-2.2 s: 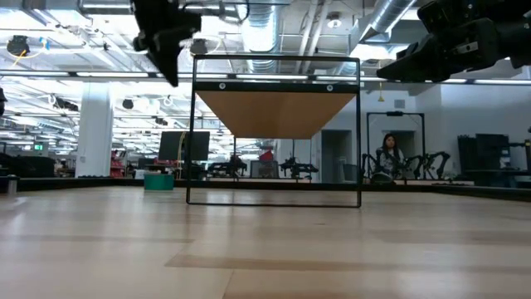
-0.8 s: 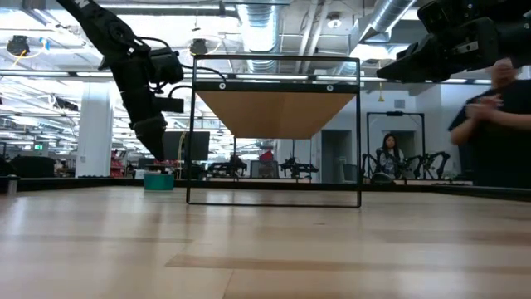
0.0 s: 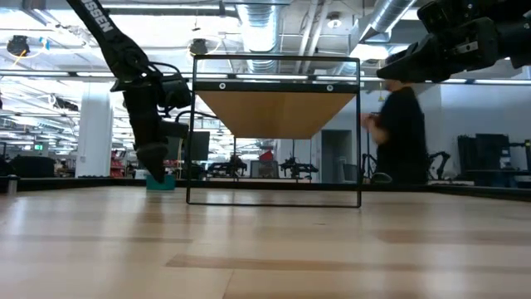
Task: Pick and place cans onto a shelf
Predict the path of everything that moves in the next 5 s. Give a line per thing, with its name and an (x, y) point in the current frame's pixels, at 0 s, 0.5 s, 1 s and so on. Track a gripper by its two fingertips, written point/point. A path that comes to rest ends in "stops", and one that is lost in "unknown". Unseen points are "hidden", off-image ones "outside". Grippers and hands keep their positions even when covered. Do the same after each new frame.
green can: (161, 181) (161, 145) (208, 113) (255, 81) hidden hidden hidden hidden hidden hidden hidden
robot's left gripper: (159, 181)/(159, 183) (163, 143)/(163, 143) (205, 70)/(205, 70) (258, 78)/(258, 78) (264, 91)/(264, 90) (269, 91)/(269, 91) (269, 91)/(271, 89) (263, 59)/(264, 57) (245, 59)/(245, 59) (196, 59)/(196, 59) (164, 74)/(164, 73)

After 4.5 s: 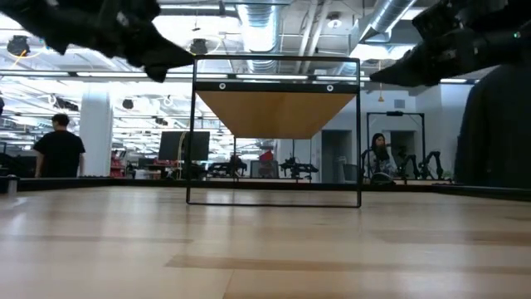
robot's left gripper: (196, 59)/(196, 59) (164, 74)/(164, 73) (145, 76)/(145, 76) (145, 76)/(145, 76) (146, 77)/(146, 77) (147, 83)/(147, 83) stops
robot's right gripper: (373, 76)/(373, 76) (387, 73)/(387, 73) (407, 77)/(407, 77) (405, 78)/(405, 78) (406, 88)/(406, 89) stops

